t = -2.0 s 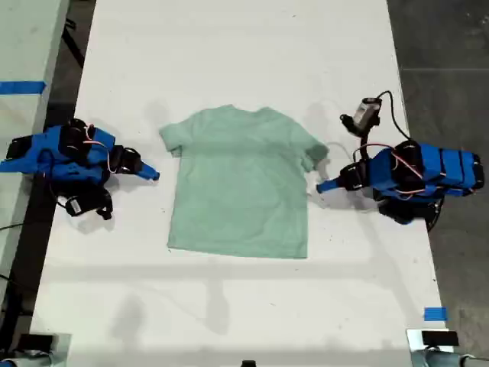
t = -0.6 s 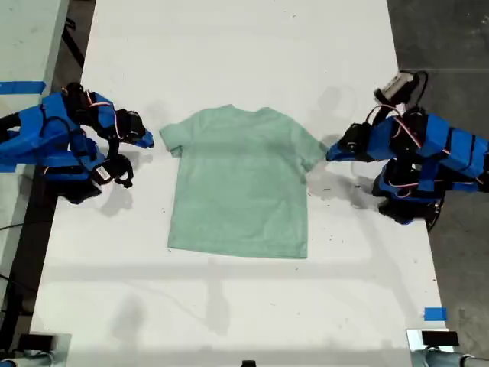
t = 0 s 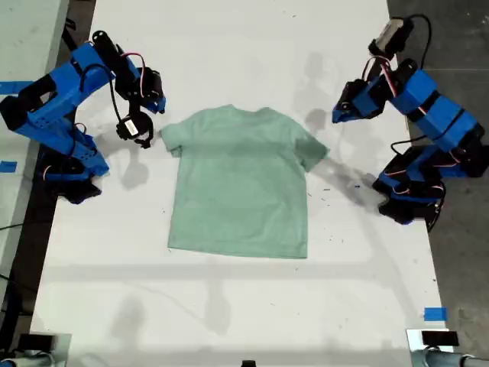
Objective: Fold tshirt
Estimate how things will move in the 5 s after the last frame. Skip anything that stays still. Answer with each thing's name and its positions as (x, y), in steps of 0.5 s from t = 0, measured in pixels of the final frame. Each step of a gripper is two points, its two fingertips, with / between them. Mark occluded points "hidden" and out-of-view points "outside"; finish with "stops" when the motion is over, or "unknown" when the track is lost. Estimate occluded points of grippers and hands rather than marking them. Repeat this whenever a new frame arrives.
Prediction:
mint green t-shirt: (241, 181) (241, 181) (246, 182) (251, 182) (244, 184) (241, 184) (241, 184) (241, 184) (239, 183) (236, 180) (224, 171)
left gripper: (163, 111)/(158, 113) (164, 113)/(159, 115) (165, 114)/(160, 116) (166, 115)/(160, 117) (166, 116)/(160, 118) (168, 119)/(161, 120) (172, 121)/(161, 121) (190, 127)/(168, 126) (195, 129)/(177, 129) (187, 128)/(183, 130) (194, 108)/(189, 112)
right gripper: (333, 121)/(337, 122) (311, 138)/(335, 143) (315, 146)/(332, 150) (325, 151)/(329, 153) (291, 137)/(294, 138) (256, 142)/(266, 145) (263, 135)/(291, 143) (267, 135)/(303, 145) (274, 139)/(309, 148) (283, 142)/(316, 152) (286, 143)/(319, 153)

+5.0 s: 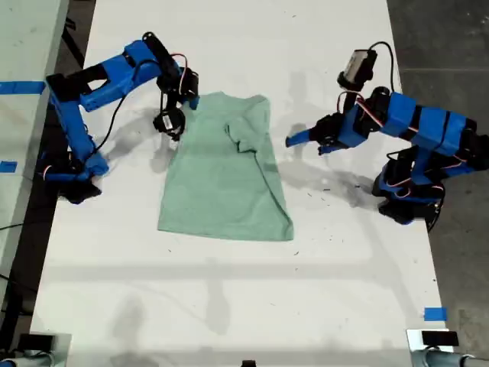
mint green t-shirt: (224, 171) (230, 174) (230, 174) (230, 174) (230, 174) (230, 174) (237, 177) (240, 178) (236, 177) (233, 176) (231, 176)
left gripper: (194, 108)/(189, 112) (245, 128)/(231, 130) (195, 128)/(188, 126) (151, 165)/(147, 166) (154, 172)/(149, 173) (156, 175)/(152, 176) (157, 177)/(153, 177) (158, 178)/(153, 178) (159, 178)/(154, 178) (160, 178)/(154, 178) (170, 186)/(160, 186)
right gripper: (286, 143)/(319, 153) (287, 144)/(319, 155) (293, 155)/(321, 163) (324, 185)/(327, 189) (314, 200)/(328, 200) (288, 213)/(307, 212) (288, 218)/(299, 218) (282, 216)/(293, 217) (262, 211)/(284, 212) (241, 207)/(274, 208) (238, 206)/(275, 206)

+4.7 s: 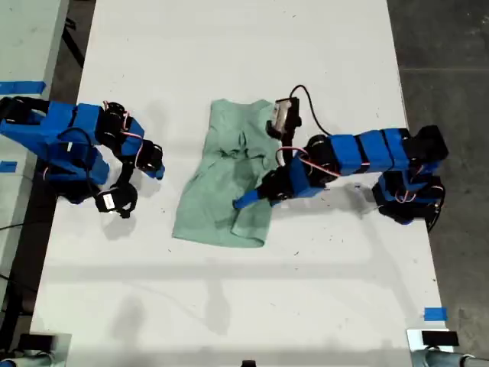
left gripper: (160, 178)/(154, 178) (176, 192)/(163, 191) (192, 206)/(172, 205) (196, 206)/(181, 205) (197, 202)/(190, 202) (218, 206)/(206, 205) (234, 209)/(213, 205) (207, 198)/(184, 193) (175, 194)/(151, 191) (188, 199)/(163, 196) (224, 215)/(202, 212)
right gripper: (233, 205)/(270, 206) (242, 206)/(279, 206) (251, 208)/(287, 206) (253, 208)/(290, 206) (254, 208)/(291, 206) (256, 207)/(293, 206) (262, 205)/(298, 206) (276, 204)/(311, 206) (294, 200)/(326, 205) (275, 208)/(307, 210) (230, 227)/(261, 224)

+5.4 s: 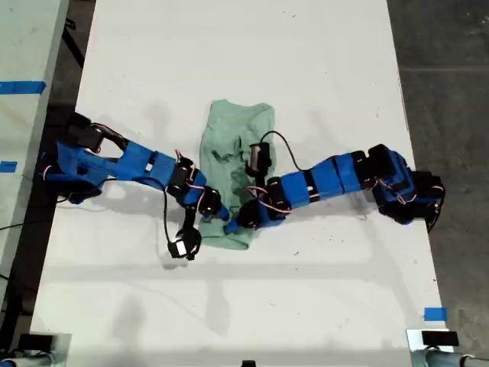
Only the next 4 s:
mint green t-shirt: (235, 173) (235, 174) (234, 193) (238, 212) (238, 176) (240, 160) stops
left gripper: (227, 219)/(209, 219) (217, 218)/(212, 219) (217, 241)/(212, 240) (212, 256)/(209, 255) (216, 173)/(212, 173) (222, 129)/(210, 127) (230, 110)/(204, 105) (178, 130)/(170, 131) (157, 165)/(154, 168)
right gripper: (225, 231)/(251, 228) (244, 229)/(248, 229) (254, 248)/(258, 248) (258, 261)/(261, 261) (262, 186)/(266, 186) (260, 152)/(273, 152) (255, 148)/(281, 148) (297, 166)/(313, 166) (323, 190)/(325, 193)

